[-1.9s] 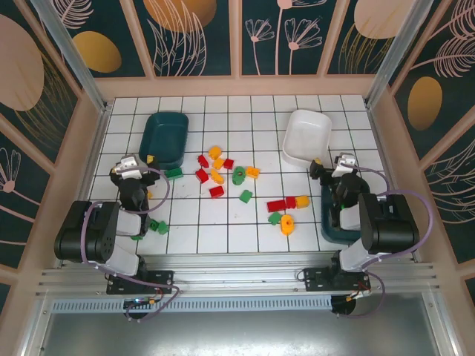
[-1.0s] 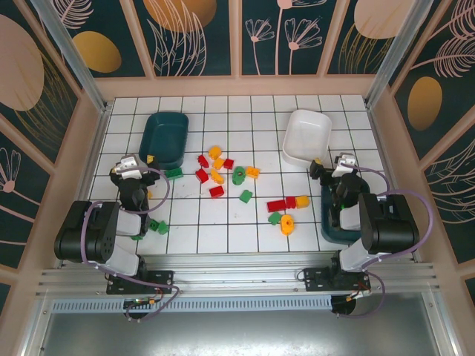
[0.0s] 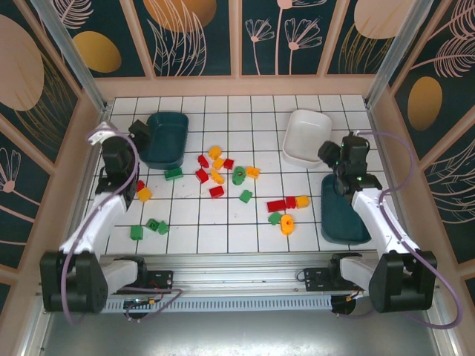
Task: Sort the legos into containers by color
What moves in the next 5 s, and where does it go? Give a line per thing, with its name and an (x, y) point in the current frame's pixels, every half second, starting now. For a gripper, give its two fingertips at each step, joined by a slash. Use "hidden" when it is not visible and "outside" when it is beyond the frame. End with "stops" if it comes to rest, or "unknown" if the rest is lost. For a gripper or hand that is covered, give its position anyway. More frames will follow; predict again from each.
dark teal bin: (164, 139) (164, 139) (164, 139) (161, 137) (177, 128) (193, 119) (196, 121) stops
dark teal bin: (346, 209) (346, 209) (343, 214) (337, 193) (297, 158) (257, 122) (251, 124) (248, 125) (249, 125) (248, 125) (242, 124)
white bin: (307, 138) (307, 138) (307, 138) (307, 138) (307, 138) (307, 138) (307, 138) (307, 138) (306, 138) (299, 135) (288, 132)
robot's left gripper: (121, 137)/(137, 123) (165, 140)/(183, 134) (171, 144)/(185, 141) (179, 137)/(180, 137) (189, 121)/(190, 121) (207, 118)/(208, 118) (210, 120)/(211, 119) (212, 127)/(218, 124) (208, 130)/(216, 126) (187, 129)/(194, 125) (196, 132)/(202, 129)
robot's right gripper: (327, 147)/(341, 155) (318, 187)/(328, 194) (326, 188)/(327, 189) (321, 165)/(322, 166) (258, 107)/(259, 107) (237, 108)/(237, 108) (232, 104)/(235, 105) (243, 110)/(256, 113) (296, 129)/(303, 132) (287, 133)/(293, 135) (270, 117)/(275, 118)

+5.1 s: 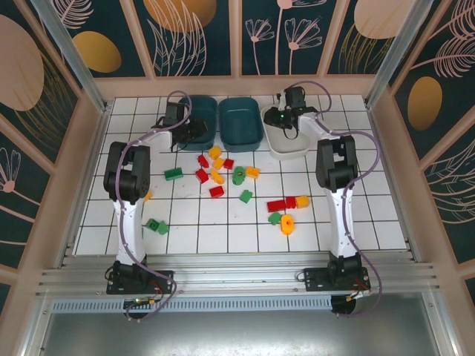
white bin: (285, 131) (284, 131) (282, 128) (281, 127) (282, 125) (285, 122) (285, 121) (282, 122) (280, 123) stops
robot's left gripper: (197, 132)/(203, 129) (198, 136)/(204, 133) (196, 137)/(204, 134) (197, 136)/(205, 133) (190, 140)/(198, 136) (184, 151)/(191, 147) (183, 150)/(191, 146) (183, 149)/(191, 146) (183, 149)/(191, 145) (183, 147)/(191, 144) (188, 146)/(197, 142)
robot's right gripper: (266, 119)/(271, 120) (264, 118)/(268, 120) (262, 110)/(266, 113) (266, 112)/(271, 115) (290, 119)/(303, 121) (294, 136)/(303, 138) (294, 120)/(307, 122) (296, 130)/(304, 133) (301, 130)/(304, 131) (296, 129)/(299, 129) (297, 123)/(312, 126)

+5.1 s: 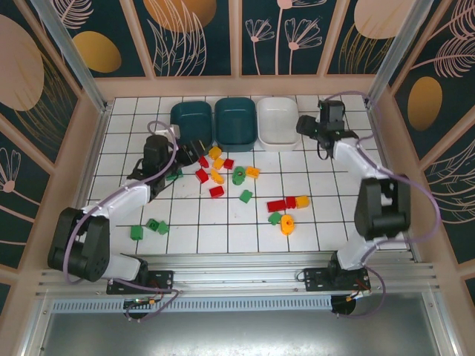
yellow square lego brick: (302, 201) (302, 201) (302, 201) (302, 201) hidden hidden (286, 167) (286, 168) hidden hidden hidden
robot's left gripper: (192, 148)/(201, 145) (211, 178)/(221, 176) (214, 179)/(229, 177) (214, 180)/(230, 177) (215, 177)/(231, 174) (219, 174)/(236, 173) (226, 180)/(246, 185) (228, 182)/(248, 187) (228, 183)/(248, 188) (249, 186)/(266, 196) (260, 194)/(275, 208)
robot's right gripper: (302, 124)/(318, 128) (298, 193)/(318, 199) (296, 195)/(312, 200) (298, 197)/(309, 200) (300, 194)/(310, 197) (290, 149)/(298, 151) (278, 138)/(292, 140) (276, 162)/(292, 160) (279, 167)/(286, 166) (279, 132)/(286, 131) (276, 117)/(290, 118)

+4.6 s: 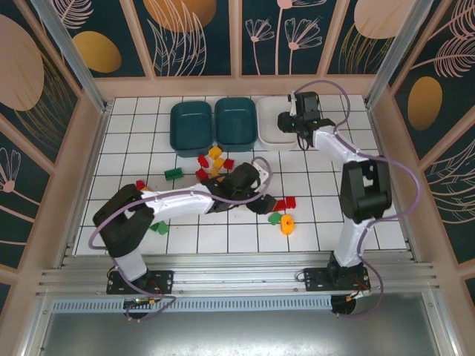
long red lego brick: (276, 205) (276, 205) (276, 205) hidden hidden hidden hidden (239, 133) stops
robot's left gripper: (255, 189)/(272, 201) (263, 195)/(277, 209) (267, 197)/(278, 211) (273, 193)/(280, 199) (273, 193)/(279, 198) (267, 169)/(272, 172) (230, 111)/(236, 111) (222, 122)/(239, 122) (234, 163)/(251, 167) (230, 172)/(245, 176) (231, 166)/(239, 167)
robot's right gripper: (282, 120)/(289, 120) (277, 116)/(291, 117) (289, 129)/(304, 132) (295, 140)/(311, 143) (298, 144)/(314, 147) (308, 158)/(324, 164) (303, 164)/(318, 171) (292, 166)/(308, 170) (297, 165)/(313, 170) (296, 169)/(312, 174) (289, 171)/(304, 175)

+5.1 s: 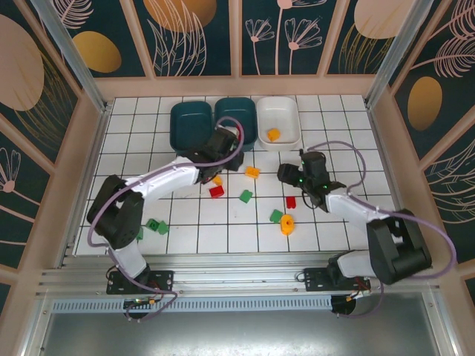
yellow lego brick: (252, 172) hidden hidden hidden hidden (283, 139) hidden (286, 139) stops
robot's left gripper: (229, 155)/(237, 156) (182, 123)/(189, 121) (181, 127)/(197, 123) (172, 131)/(190, 124) (199, 151)/(217, 149) (230, 178)/(248, 182) (220, 181)/(238, 186) (210, 186)/(229, 192) (218, 192)/(235, 198) (218, 194)/(231, 198) (232, 154)/(238, 155)
robot's right gripper: (283, 169)/(298, 173) (251, 170)/(267, 166) (246, 176)/(262, 167) (248, 169)/(253, 166) (259, 141)/(265, 139) (278, 128)/(289, 128) (278, 133)/(293, 134) (282, 155)/(298, 157) (285, 155)/(300, 156) (285, 156)/(301, 157) (290, 165)/(304, 167)

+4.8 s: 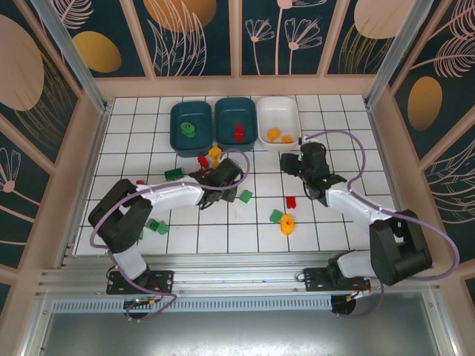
small green lego brick: (246, 196) (246, 196) (246, 196) (246, 196) hidden hidden hidden hidden (180, 140) stops
robot's left gripper: (225, 187)/(229, 188) (231, 113)/(237, 113) (223, 122)/(240, 124) (166, 166)/(185, 154) (234, 177)/(252, 180) (241, 193)/(253, 199) (240, 174)/(245, 176) (177, 118)/(184, 116) (177, 127)/(192, 122) (188, 151)/(201, 144) (192, 162)/(205, 154)
robot's right gripper: (286, 157)/(301, 158) (295, 164)/(309, 168) (296, 162)/(311, 166) (293, 163)/(308, 167) (294, 164)/(309, 168) (295, 165)/(309, 169) (295, 165)/(309, 169) (292, 166)/(307, 170) (288, 176)/(304, 179) (281, 195)/(296, 197) (280, 197)/(287, 197)

